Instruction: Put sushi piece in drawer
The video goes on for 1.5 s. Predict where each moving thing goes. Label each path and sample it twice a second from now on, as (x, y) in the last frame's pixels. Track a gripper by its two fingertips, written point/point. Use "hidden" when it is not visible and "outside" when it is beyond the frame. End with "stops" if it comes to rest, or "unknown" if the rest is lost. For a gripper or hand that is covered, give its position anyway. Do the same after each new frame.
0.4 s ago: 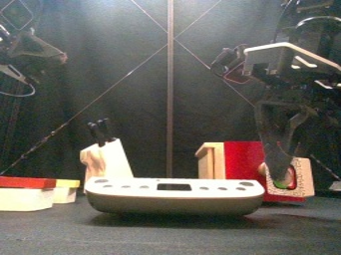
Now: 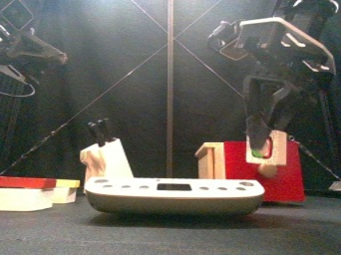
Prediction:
wooden sushi piece: (266, 147) (258, 105) (263, 111) (259, 118)
robot's right gripper: (256, 130)/(272, 135) (250, 93)/(264, 97) (254, 100)/(269, 104) (250, 108)/(264, 112)

